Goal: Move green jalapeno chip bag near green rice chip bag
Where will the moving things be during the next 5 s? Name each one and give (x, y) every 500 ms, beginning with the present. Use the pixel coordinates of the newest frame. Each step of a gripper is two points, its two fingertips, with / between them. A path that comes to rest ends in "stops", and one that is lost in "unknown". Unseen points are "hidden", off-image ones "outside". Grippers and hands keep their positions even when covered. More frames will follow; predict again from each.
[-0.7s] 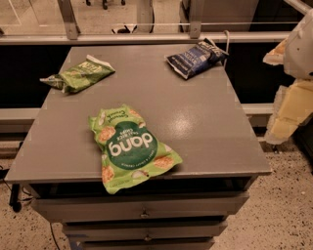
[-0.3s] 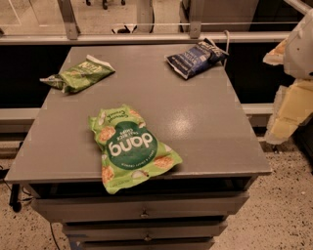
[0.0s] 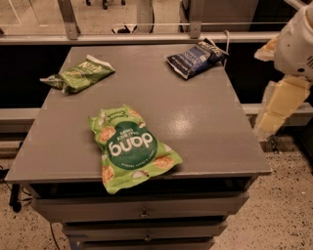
robot gripper: (261, 137)/(256, 132) (210, 116)/(206, 111) (161, 99)/(158, 95) (154, 96)/(151, 92) (131, 90)/(127, 86) (99, 83)/(96, 79) (74, 87)/(71, 82) (68, 93)/(66, 86) (66, 91)/(65, 84) (67, 83)/(66, 78) (71, 71)/(70, 68)

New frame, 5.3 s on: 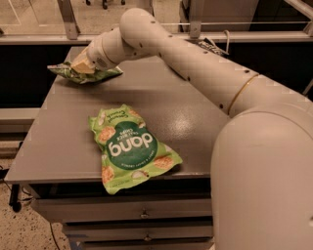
green jalapeno chip bag: (85, 72) (100, 73) (117, 75) (135, 85) (151, 97) (165, 111) (180, 125) (183, 127) (185, 127) (189, 125) (192, 122)
robot gripper: (73, 69)/(72, 66) (88, 69)/(87, 65) (108, 69)/(106, 65) (126, 75)/(124, 71) (142, 88)/(141, 84) (158, 105)/(157, 101) (174, 122)/(173, 118) (178, 136)/(177, 131) (178, 142)/(178, 138) (174, 149)/(173, 144) (170, 156)/(168, 150)

